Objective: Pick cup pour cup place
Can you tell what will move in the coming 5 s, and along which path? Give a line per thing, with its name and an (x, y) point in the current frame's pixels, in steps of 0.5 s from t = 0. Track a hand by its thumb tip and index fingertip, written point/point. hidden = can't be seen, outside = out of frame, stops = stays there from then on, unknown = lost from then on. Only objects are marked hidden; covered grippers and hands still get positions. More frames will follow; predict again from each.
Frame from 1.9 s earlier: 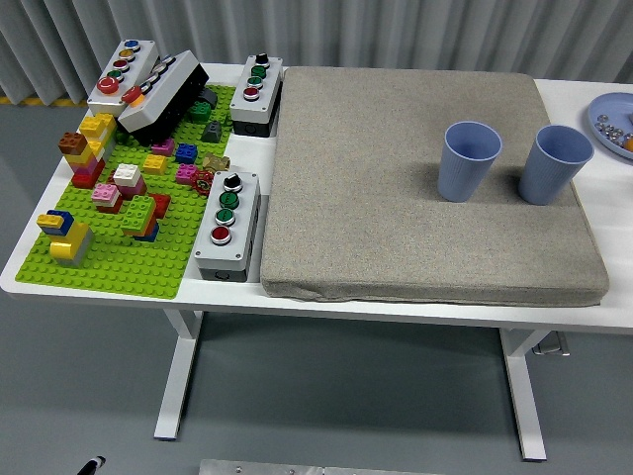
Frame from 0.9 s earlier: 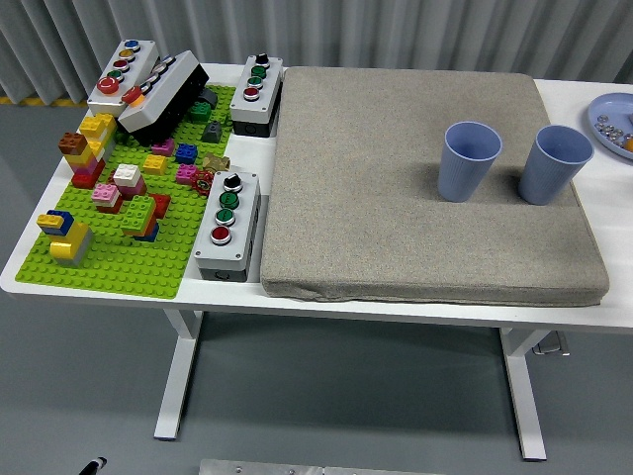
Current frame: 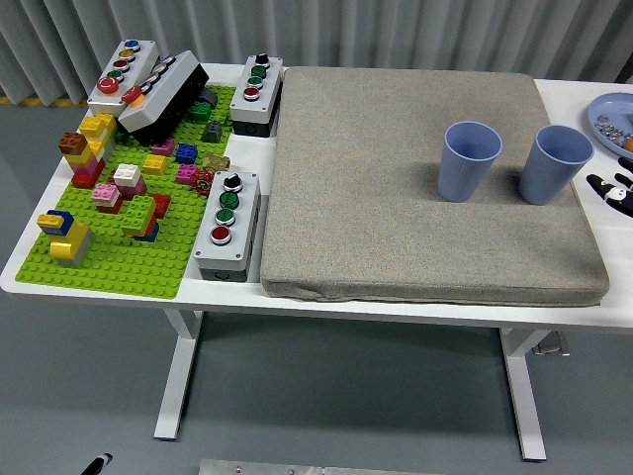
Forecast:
right robot hand: (590, 178)/(620, 160) (574, 192)/(616, 162) (562, 194)/(611, 157) (561, 182)/(611, 146) (556, 181)/(605, 149) (547, 180)/(595, 151) (539, 176)/(587, 153) (534, 171)/(579, 150) (536, 162)/(579, 136) stops
left robot hand: (109, 456)/(114, 473) (110, 456)/(115, 473) (111, 456)/(116, 473) (112, 454)/(117, 473) (114, 453)/(117, 473) (116, 452)/(119, 473) (118, 452)/(121, 473) (121, 448)/(125, 471) (123, 444)/(127, 466) stops

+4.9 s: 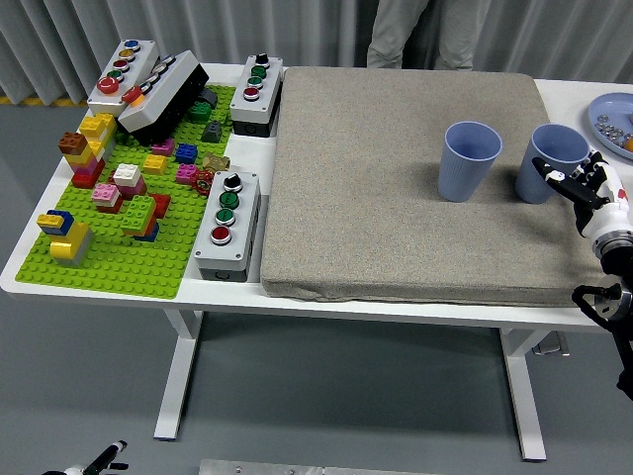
blue plastic cup: (551, 163) (550, 158) (545, 138) (537, 123) (538, 118) (538, 113) (530, 115) (525, 115) (525, 112) stops
right robot hand: (535, 160)/(576, 141) (534, 157)/(578, 136) (526, 143)/(573, 116) (514, 138)/(559, 95) (512, 140)/(549, 83) (514, 140)/(539, 77) (508, 142)/(528, 78) (503, 143)/(519, 77) (504, 141)/(515, 75) (503, 139)/(510, 72) (503, 140)/(505, 75)

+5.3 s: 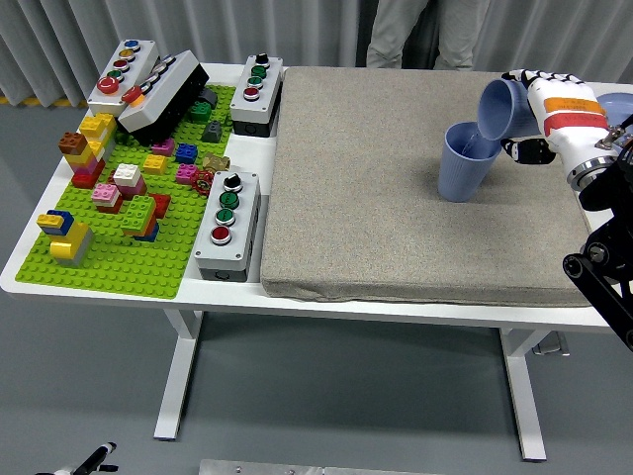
blue plastic cup: (520, 111) (523, 112) (527, 112) (526, 115) (545, 107) (572, 104) (577, 130) (569, 156) (559, 165) (555, 170) (551, 168)
right robot hand: (503, 142)/(502, 76) (507, 143)/(502, 79) (513, 143)/(506, 79) (509, 146)/(510, 82) (524, 129)/(549, 73) (552, 110)/(598, 78) (562, 128)/(609, 115) (551, 154)/(596, 142) (541, 163)/(586, 149) (537, 168)/(583, 153) (533, 166)/(578, 151)

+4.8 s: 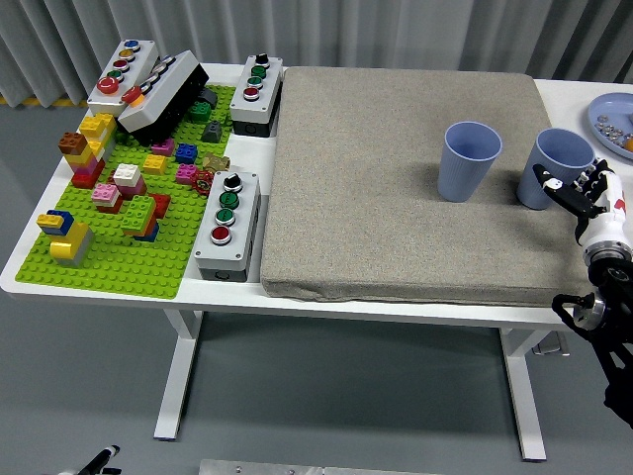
right robot hand: (536, 166)/(581, 151) (529, 166)/(574, 151) (528, 163)/(573, 149) (529, 174)/(575, 157) (537, 197)/(579, 169) (566, 162)/(611, 130) (601, 120)/(629, 93) outside outside outside outside

